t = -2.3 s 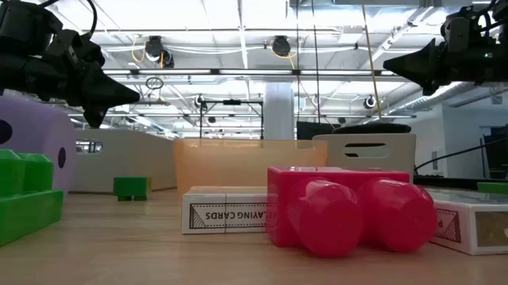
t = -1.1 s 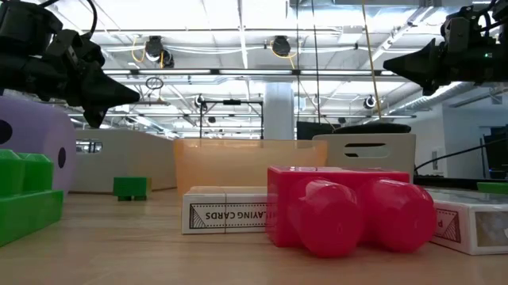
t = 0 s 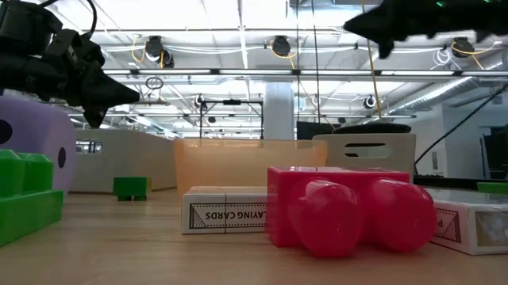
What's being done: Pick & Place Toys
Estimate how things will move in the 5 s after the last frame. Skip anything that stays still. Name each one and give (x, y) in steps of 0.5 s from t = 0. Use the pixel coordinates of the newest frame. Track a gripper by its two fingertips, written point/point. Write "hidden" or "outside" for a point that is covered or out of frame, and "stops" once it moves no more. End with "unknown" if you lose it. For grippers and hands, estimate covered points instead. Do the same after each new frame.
robot's left gripper: (141, 98)/(140, 97) (145, 74)/(144, 72) (143, 35)/(142, 33) (169, 40)/(169, 34) (197, 87)/(207, 77) (212, 125)/(210, 128) (206, 149)/(200, 151) (212, 152)/(204, 154) (204, 172)/(196, 173) (198, 177)/(191, 179) (198, 178)/(194, 179)
robot's right gripper: (338, 21)/(338, 21) (288, 24)/(288, 24) (285, 23)/(285, 23) outside (260, 1)/(263, 27) (277, 13)/(277, 38) (291, 34)/(290, 58) (298, 44)/(296, 67) (301, 48)/(299, 73) stops

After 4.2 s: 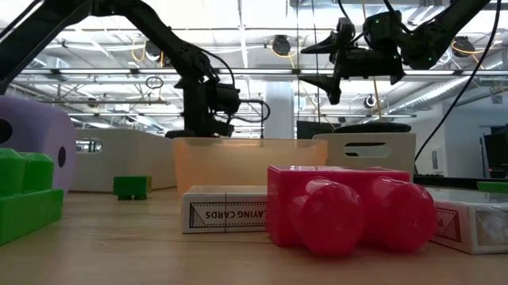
yellow toy block: hidden hidden hidden hidden (214, 132) (265, 67) (284, 48) (294, 43) (296, 41) (311, 30) (308, 14)
robot's left gripper: (200, 176)/(192, 177) (198, 177)/(191, 179) (198, 178)/(196, 178) (196, 169)/(194, 169) (222, 124)/(222, 121) (276, 58)/(276, 52) (295, 33)/(295, 27) (299, 32)/(300, 26) (304, 32)/(306, 17) (290, 19)/outside outside
robot's right gripper: (301, 47)/(299, 72) (301, 48)/(299, 72) (301, 48)/(299, 73) (301, 48)/(299, 73) (301, 47)/(298, 71) (297, 31)/(293, 56) (291, 28)/(291, 51) (291, 28)/(290, 45) (292, 28)/(291, 40) (308, 16)/(307, 27) outside/(306, 11)

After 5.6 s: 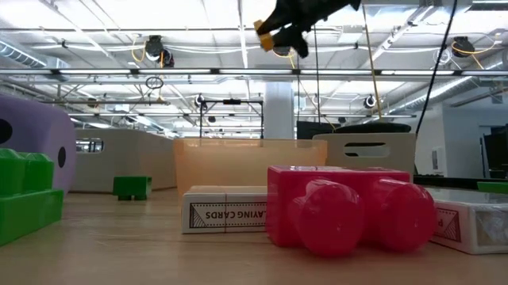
yellow toy block: (264, 35) (262, 83) (264, 99) (264, 116) (261, 135) (259, 145) hidden hidden hidden hidden hidden
robot's right gripper: (257, 30)/(261, 41) (255, 83)/(261, 92) (260, 96)/(266, 104) (260, 115)/(266, 122) (256, 130)/(260, 135) (274, 154)/(275, 155) (274, 156)/(273, 156) (277, 168)/(275, 168) (273, 168)/(271, 168) (283, 176)/(281, 176) (282, 178)/(280, 177)

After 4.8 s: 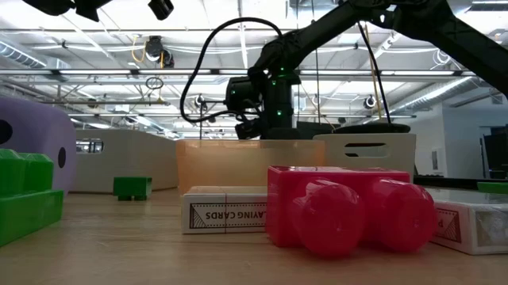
robot's left gripper: outside outside outside outside (146, 3)/outside (78, 70)/(77, 44) (11, 120)/(9, 105) outside outside outside outside
robot's right gripper: (281, 178)/(280, 177) (283, 178)/(280, 177) (281, 165)/(279, 165) (225, 96)/(231, 100) (194, 54)/(202, 65) outside outside outside outside outside outside

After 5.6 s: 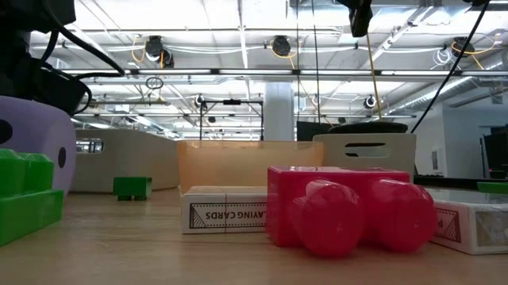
white playing card box: hidden hidden hidden hidden hidden hidden hidden (42, 64) (152, 5) hidden hidden
large purple die: (21, 152) (21, 152) (18, 150) (19, 150) (18, 142) (17, 136) (26, 145) (33, 151) stops
robot's left gripper: outside outside outside outside outside outside outside (1, 80)/(13, 26) outside outside outside

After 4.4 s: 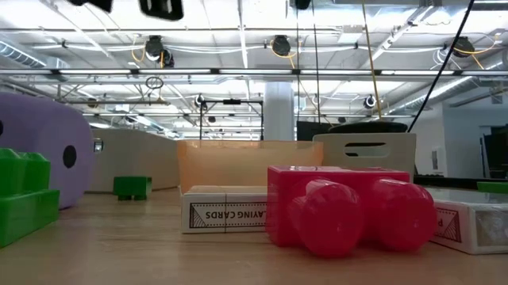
white playing card box: hidden hidden hidden hidden hidden (248, 6) (269, 31) (307, 71) (330, 92) (340, 116) (340, 138)
robot's left gripper: outside outside outside outside outside outside outside outside (192, 3)/outside (212, 28)/(212, 5) (227, 30)/(224, 5)
robot's right gripper: outside outside outside outside outside outside (277, 9)/(278, 15) (312, 49)/(315, 54) (337, 71)/(339, 75) (342, 101)/(345, 104) (339, 119)/(341, 123)

